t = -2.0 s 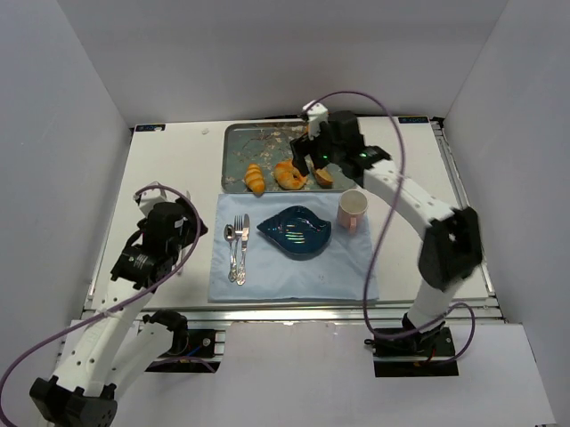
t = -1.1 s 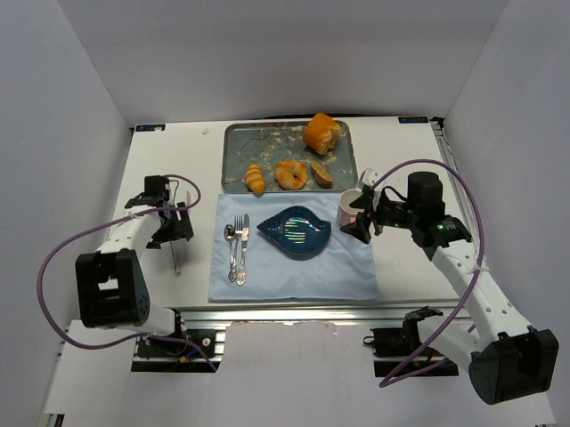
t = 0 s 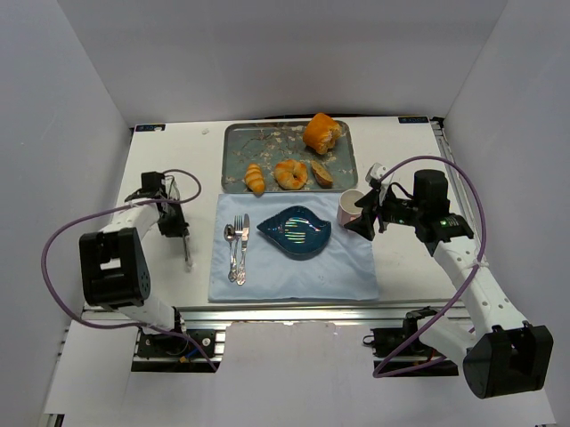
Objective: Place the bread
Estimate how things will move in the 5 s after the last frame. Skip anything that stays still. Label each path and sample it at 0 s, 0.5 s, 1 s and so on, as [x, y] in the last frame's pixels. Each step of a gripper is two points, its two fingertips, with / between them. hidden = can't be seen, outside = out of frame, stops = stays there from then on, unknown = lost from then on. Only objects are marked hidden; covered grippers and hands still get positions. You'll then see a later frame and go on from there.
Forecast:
metal tongs: [181, 223] [228, 203] [236, 203] [242, 206] [243, 207] [245, 205] [247, 193] [239, 190] [239, 193] stops
robot's left gripper: [185, 234]/[187, 233] [234, 209]/[237, 208] [242, 211]/[244, 210] [247, 213]/[250, 212] [245, 213]/[251, 210] [245, 210]/[251, 207] [243, 201]/[252, 196] [234, 200]/[245, 195] [233, 203]/[244, 199] [235, 204]/[246, 200] [238, 205]/[246, 202]

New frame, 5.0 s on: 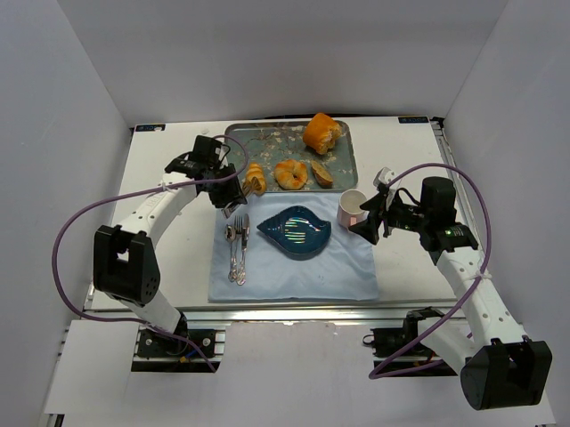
metal tongs: [240, 197] [240, 197] [239, 194] [250, 212] [263, 247] [262, 247] [262, 243] [281, 211] [302, 193] [300, 186] [303, 186]
small striped croissant: [256, 178] [256, 177] [258, 176] [277, 187] [296, 221] [291, 225] stops
robot's left gripper: [238, 205]/[246, 202] [241, 205]/[245, 203] [239, 200]/[244, 198] [250, 223]/[255, 222] [260, 255]/[265, 254] [256, 255]/[266, 253] [254, 257]/[263, 255] [285, 214]/[288, 213] [298, 200]/[306, 195] [295, 197]/[304, 191] [299, 195]/[308, 189]

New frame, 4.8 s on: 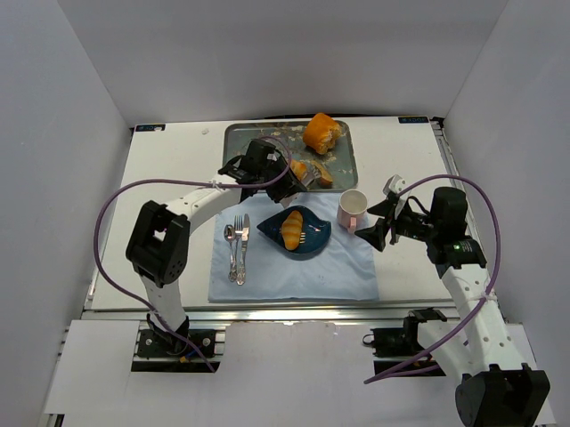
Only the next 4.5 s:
metal tongs: [302, 186] [304, 187] [303, 187] [287, 198] [273, 236] [275, 247] [275, 241] [252, 232] [214, 230] [180, 229]
bread slice: [322, 173] [322, 173] [320, 169] [312, 166] [307, 207] [308, 228] [311, 233] stops
robot's left gripper: [297, 196]/[306, 190] [301, 195]/[309, 189] [305, 195]/[307, 194] [289, 197]/[291, 196] [272, 251]/[274, 250] [274, 257]/[282, 255] [272, 250]/[282, 248] [239, 220]/[241, 220] [186, 226]/[190, 226] [165, 235]/[191, 229]
robot's right gripper: [355, 231]/[367, 210] [355, 232]/[367, 212] [356, 232]/[369, 211] [356, 234]/[369, 213] [356, 235]/[368, 215] [356, 236]/[368, 216] [356, 236]/[368, 216] [357, 238]/[368, 216] [358, 237]/[370, 213] [371, 214]/[395, 198]

